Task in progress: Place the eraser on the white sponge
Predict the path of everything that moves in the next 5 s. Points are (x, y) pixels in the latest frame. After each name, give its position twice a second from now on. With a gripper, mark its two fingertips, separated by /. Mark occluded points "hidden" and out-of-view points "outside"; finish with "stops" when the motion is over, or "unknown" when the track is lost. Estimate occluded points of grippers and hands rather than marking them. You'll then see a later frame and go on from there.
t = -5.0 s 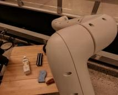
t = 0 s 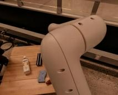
robot's right gripper: (44, 49)/(55, 53) (40, 49)/(54, 55) (38, 49)/(51, 56) (36, 50)/(49, 57) (35, 51)/(48, 57) (33, 52)/(47, 58) (33, 54)/(47, 59) (32, 55)/(46, 58) (32, 55)/(46, 58) (32, 57)/(46, 59) (31, 58)/(45, 60)

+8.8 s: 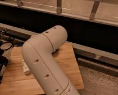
robot's right gripper: (29, 61)/(41, 61) (30, 62)/(42, 60) (30, 62)/(41, 61) (30, 62)/(42, 60) (29, 62)/(41, 60) (29, 56)/(42, 56) (29, 55)/(41, 54) (29, 56)/(41, 56) (30, 58)/(42, 57) (31, 59)/(43, 58) (31, 61)/(41, 60)

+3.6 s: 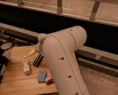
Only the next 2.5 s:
black eraser with white stripes: (38, 60) (38, 60) (38, 60) (37, 61) (34, 61) (33, 62)
robot's right gripper: (29, 57)/(41, 56) (31, 58)/(42, 57) (31, 60)/(43, 59) (31, 61)/(41, 60) (35, 61)/(38, 60) (35, 61)/(36, 61)

